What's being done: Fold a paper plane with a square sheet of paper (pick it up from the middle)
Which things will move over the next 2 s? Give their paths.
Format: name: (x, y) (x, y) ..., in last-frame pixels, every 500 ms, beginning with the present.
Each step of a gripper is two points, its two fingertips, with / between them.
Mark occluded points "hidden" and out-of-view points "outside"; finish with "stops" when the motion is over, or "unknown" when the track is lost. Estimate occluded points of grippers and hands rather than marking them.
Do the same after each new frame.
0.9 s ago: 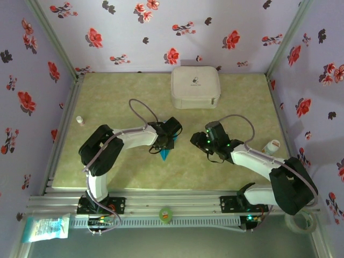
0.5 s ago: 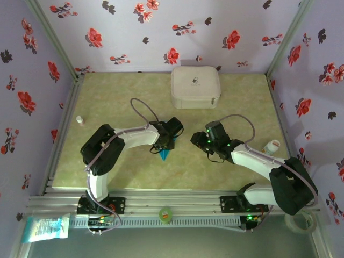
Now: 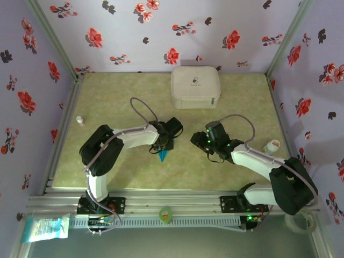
robot's left gripper: (160, 146)/(166, 146) (160, 140)/(166, 140) (118, 128)/(133, 126) (92, 125)/(112, 121) (95, 123)/(113, 122)
robot's right gripper: (193, 139)/(198, 143) (196, 140)/(201, 144) (225, 122)/(243, 126) (233, 124)/(249, 126) (232, 118)/(250, 122)

